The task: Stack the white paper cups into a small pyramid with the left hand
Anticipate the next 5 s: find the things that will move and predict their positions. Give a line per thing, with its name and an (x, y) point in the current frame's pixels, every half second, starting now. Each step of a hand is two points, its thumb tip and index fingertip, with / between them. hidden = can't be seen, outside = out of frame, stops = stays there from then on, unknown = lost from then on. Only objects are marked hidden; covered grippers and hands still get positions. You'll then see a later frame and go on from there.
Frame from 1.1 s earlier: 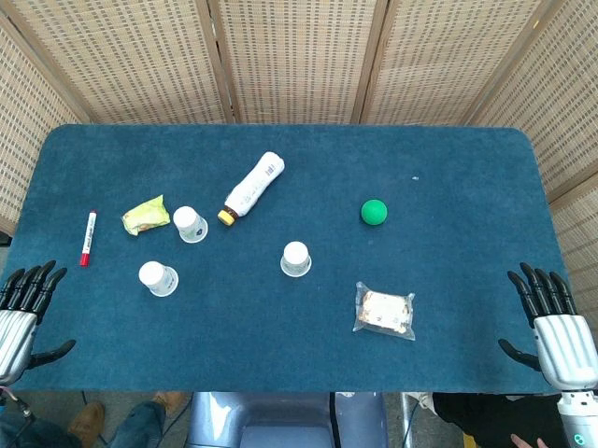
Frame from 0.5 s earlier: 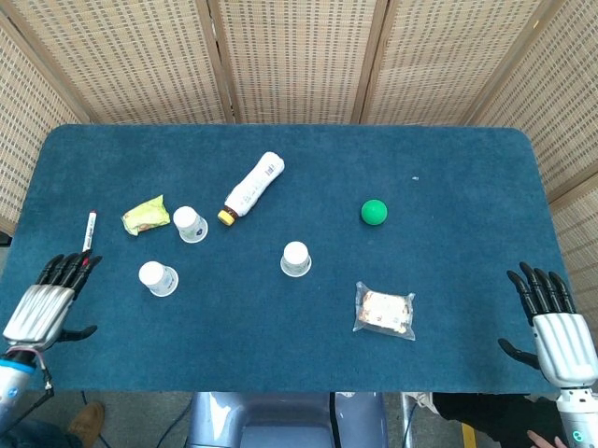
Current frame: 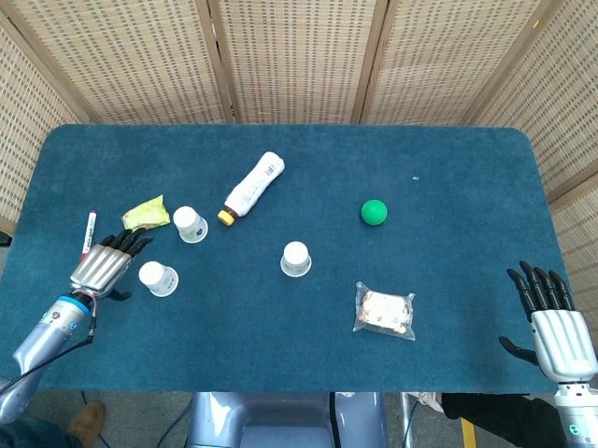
white paper cup: (158, 278) (158, 279) (209, 261) (247, 255) (263, 257) stops
white paper cup: (190, 224) (190, 224) (190, 224) (190, 224) (190, 224) (190, 224) (190, 224) (197, 228) (230, 236) (258, 244) (277, 244)
left robot hand: (130, 295)/(152, 239) (143, 293)/(158, 265) (195, 275)/(206, 246) (235, 268)/(249, 237) (241, 266)/(262, 220) (197, 240)/(213, 178) (180, 245)/(193, 197) (192, 241)/(198, 215) (227, 251)/(234, 224) (256, 260)/(264, 233) (271, 258)/(281, 229)
right robot hand: (499, 338)/(507, 270) (500, 337)/(509, 269) (503, 335)/(514, 266) (510, 333)/(523, 264) (512, 332)/(527, 263) (507, 334)/(520, 265) (504, 333)/(514, 265) (505, 333)/(515, 266) (506, 333)/(517, 265) (509, 333)/(523, 264) (510, 332)/(524, 263)

